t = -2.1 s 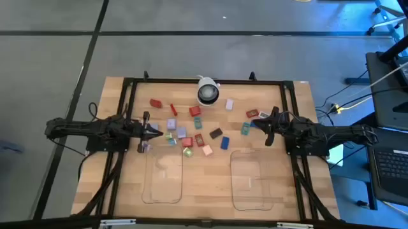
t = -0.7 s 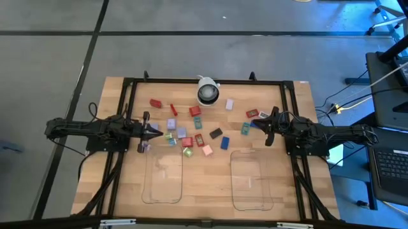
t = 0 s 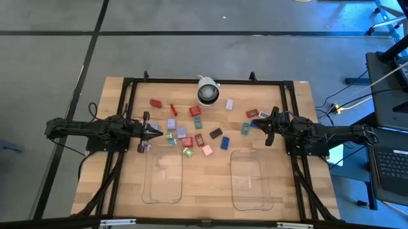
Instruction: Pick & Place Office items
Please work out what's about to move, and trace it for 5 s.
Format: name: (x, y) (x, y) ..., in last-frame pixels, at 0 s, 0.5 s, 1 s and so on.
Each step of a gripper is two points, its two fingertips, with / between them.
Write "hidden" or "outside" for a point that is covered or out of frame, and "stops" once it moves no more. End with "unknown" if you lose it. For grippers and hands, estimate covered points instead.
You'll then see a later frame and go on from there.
robot's left gripper: (164, 135)/(164, 135) (164, 135)/(164, 135) (164, 135)/(164, 135) (164, 135)/(164, 135) (164, 135)/(164, 135) (164, 132)/(164, 132) (156, 118)/(156, 118) (133, 96)/(133, 96) (135, 91)/(136, 91) (148, 85)/(150, 90) (155, 82)/(159, 87)
robot's right gripper: (253, 122)/(253, 120) (253, 122)/(253, 120) (253, 122)/(253, 120) (253, 122)/(253, 121) (254, 119)/(254, 118) (256, 114)/(256, 113) (259, 107)/(259, 107) (268, 97)/(268, 97) (269, 92)/(276, 90) (260, 111)/(267, 109) (262, 119)/(270, 116)

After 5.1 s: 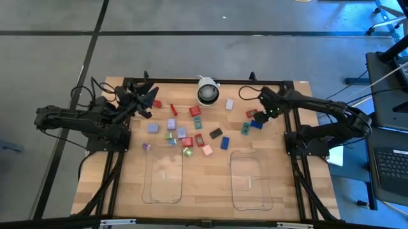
white eraser with dark label: (265, 116) (265, 116) (265, 116) (268, 109) (263, 99) (252, 93) (238, 118) (236, 141) (237, 163) (237, 175) (237, 176)
robot's left gripper: (156, 82)/(159, 87) (156, 81)/(159, 87) (152, 78)/(157, 83) (145, 75)/(151, 78) (149, 77)/(154, 79) (157, 81)/(162, 84) (174, 98)/(176, 104) (180, 103)/(182, 108) (183, 107)/(184, 111) stops
robot's right gripper: (262, 119)/(270, 115) (261, 118)/(268, 113) (262, 118)/(267, 115) (266, 107)/(271, 104) (260, 98)/(264, 95) (248, 94)/(250, 90) (234, 115)/(234, 111) (233, 162)/(235, 158) (237, 174)/(241, 171) (236, 176)/(242, 172) (237, 179)/(244, 174)

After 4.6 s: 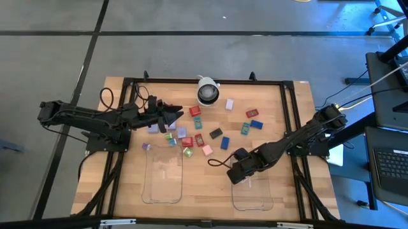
robot's left gripper: (183, 108)/(184, 112) (183, 108)/(184, 113) (182, 106)/(184, 110) (178, 98)/(181, 101) (170, 88)/(174, 91) (159, 78)/(164, 81) (156, 76)/(161, 79) (156, 76)/(161, 78) (155, 76)/(160, 78) (155, 75)/(159, 77) (159, 79)/(163, 81)
robot's right gripper: (236, 176)/(242, 172) (236, 179)/(244, 174) (229, 134)/(235, 129) (231, 106)/(241, 103) (226, 103)/(236, 101) (224, 104)/(234, 103) (225, 106)/(235, 105) (230, 108)/(235, 108) (234, 96)/(240, 96) (231, 85)/(236, 81) (228, 102)/(229, 95)

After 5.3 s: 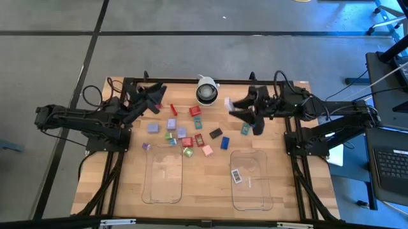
plain white eraser: (229, 105) (240, 156) hidden (245, 179) stops
robot's left gripper: (164, 83)/(167, 87) (173, 96)/(175, 100) (175, 100)/(176, 103) (175, 100)/(177, 104) (177, 107)/(179, 112) (177, 121)/(180, 125) (168, 118)/(173, 123) (168, 121)/(173, 125) (168, 121)/(175, 124) (166, 121)/(175, 122) (165, 124)/(175, 125)
robot's right gripper: (229, 114)/(228, 108) (242, 162)/(243, 157) (241, 178)/(246, 173) (240, 180)/(245, 175) (240, 181)/(246, 174) (236, 156)/(241, 150) (236, 134)/(240, 126) (236, 124)/(240, 116) (237, 118)/(241, 110) (239, 115)/(242, 107) (240, 111)/(243, 102)

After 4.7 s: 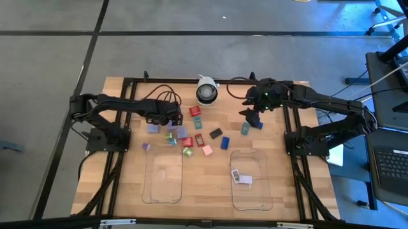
small lavender box: (171, 124) (171, 124) (188, 107) (203, 90) (196, 101) (198, 113) (171, 148) (163, 153) (167, 159) (170, 166) (174, 168)
robot's left gripper: (165, 122)/(175, 122) (166, 124)/(174, 125) (174, 112)/(181, 113) (202, 88)/(205, 94) (201, 97)/(199, 108) (199, 110)/(200, 116) (172, 146)/(175, 151) (163, 152)/(165, 158) (165, 162)/(167, 168) stops
robot's right gripper: (239, 113)/(243, 105) (241, 110)/(243, 101) (241, 109)/(244, 100) (237, 106)/(241, 97) (235, 95)/(242, 89) (233, 94)/(240, 88) (227, 100)/(234, 96) stops

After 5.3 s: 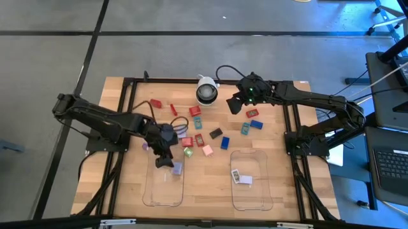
small lavender box: hidden hidden (153, 128) (153, 128) (153, 128) hidden (167, 118) (190, 93) (194, 101) (188, 129) (177, 146)
robot's left gripper: (173, 159)/(173, 166) (161, 124)/(163, 133) (153, 123)/(154, 131) (153, 123)/(155, 131) (149, 124)/(151, 133) (155, 126)/(156, 131) (168, 121)/(169, 124) (195, 85)/(196, 89) (202, 99)/(202, 105) (197, 130)/(197, 134) (174, 151)/(176, 154)
robot's right gripper: (227, 101)/(233, 96) (227, 101)/(233, 96) (228, 102)/(233, 95) (228, 102)/(233, 95) (228, 102)/(233, 95) (228, 102)/(233, 95) (228, 102)/(233, 95) (228, 102)/(233, 95) (228, 102)/(233, 95) (226, 102)/(233, 98) (223, 118)/(229, 113)

